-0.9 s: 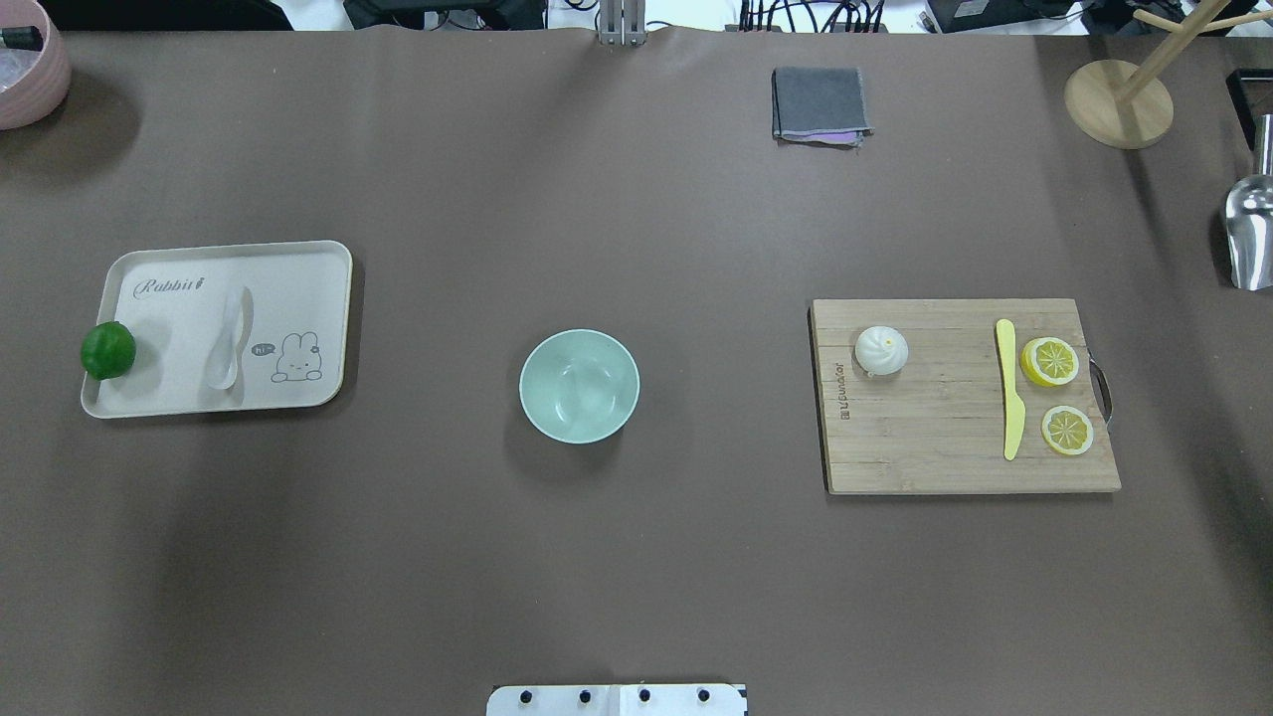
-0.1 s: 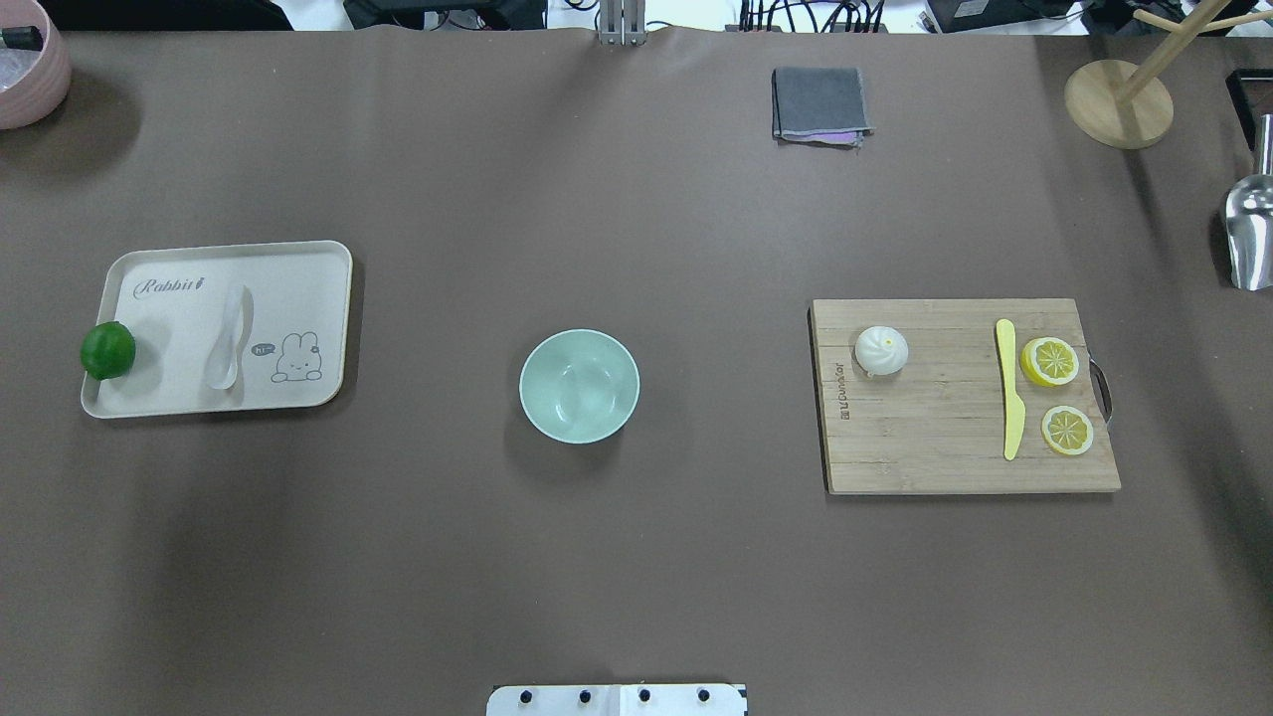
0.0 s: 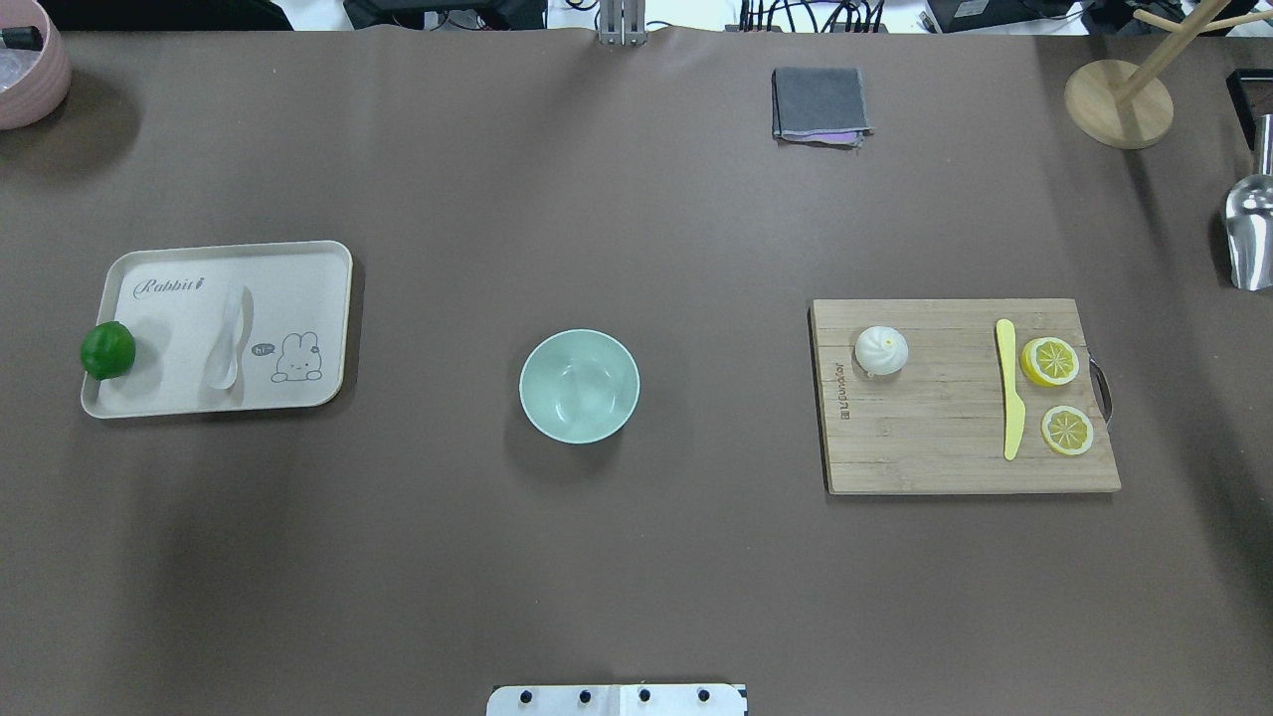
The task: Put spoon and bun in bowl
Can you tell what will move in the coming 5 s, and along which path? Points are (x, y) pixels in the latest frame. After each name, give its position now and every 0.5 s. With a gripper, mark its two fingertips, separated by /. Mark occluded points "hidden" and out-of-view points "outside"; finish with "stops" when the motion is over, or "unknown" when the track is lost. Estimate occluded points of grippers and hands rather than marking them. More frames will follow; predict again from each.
white ceramic spoon: (227, 342) (227, 342) (227, 342) (227, 342) (227, 342) (227, 342) (227, 342) (227, 342) (227, 342) (248, 334) (364, 307)
robot's left gripper: outside outside outside outside outside outside/(2, 230) (91, 250)/(155, 255) (192, 287)/(245, 291) (222, 310)/(252, 313) (256, 311)/(261, 312) (371, 267)/(376, 267)
robot's right gripper: outside outside outside outside (1218, 255)/outside (1095, 241)/(1159, 234) (965, 250)/(1030, 249) (906, 272)/(971, 271) (884, 273)/(951, 273) (867, 281)/(932, 281) (861, 310)/(920, 310)

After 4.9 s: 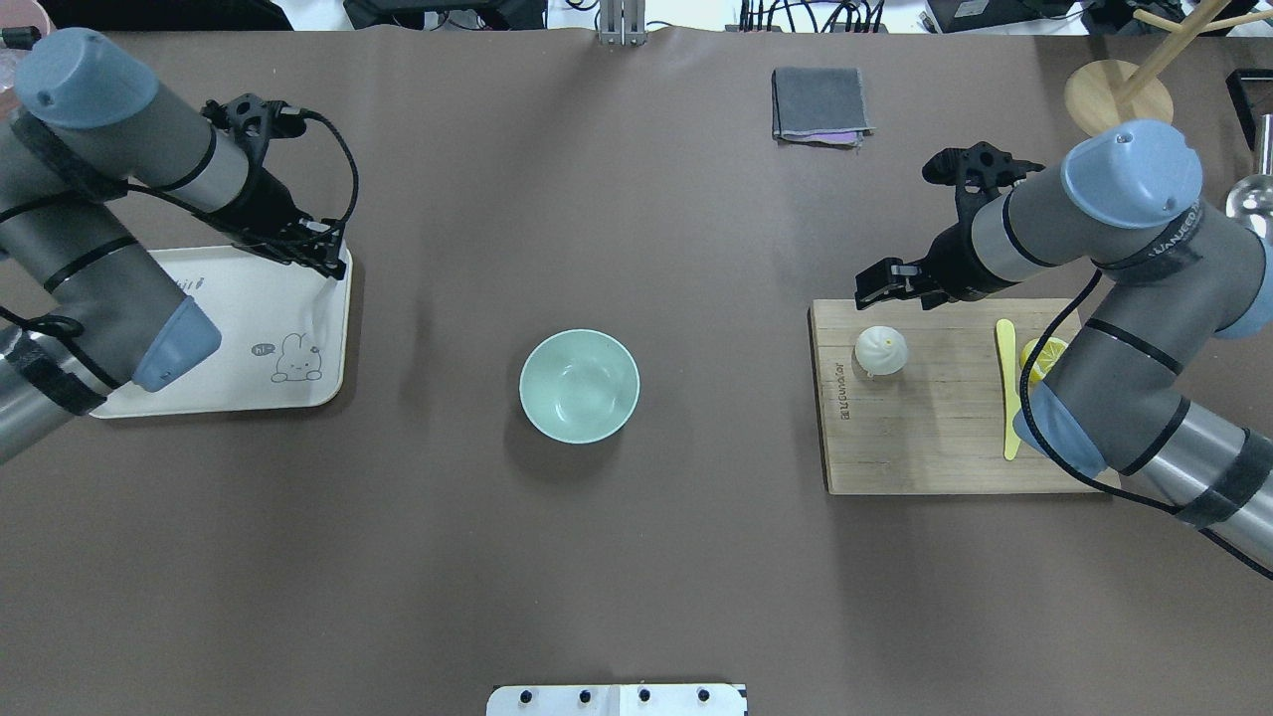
white ceramic spoon: (324, 304) (463, 313) (539, 340) (563, 357) (568, 366) (569, 368) (573, 373) stops
white steamed bun: (881, 352) (881, 352) (877, 354) (870, 348) (763, 337) (631, 366) (589, 398) stops
robot's left gripper: (334, 276)/(338, 276) (474, 272)/(478, 272) (554, 298)/(559, 297) (549, 308)/(584, 304) (387, 249)/(455, 246) (178, 197)/(240, 204) (141, 195)/(202, 203) (121, 196)/(182, 205) (22, 189)/(83, 208) outside outside
robot's right gripper: (861, 301)/(921, 301) (859, 333)/(914, 331) (866, 346)/(894, 344) (860, 335)/(873, 334) (752, 310)/(765, 312) (622, 363)/(632, 364) (565, 373)/(588, 377) (636, 346)/(712, 361) (923, 282)/(997, 284) (1199, 272)/(1270, 259) outside

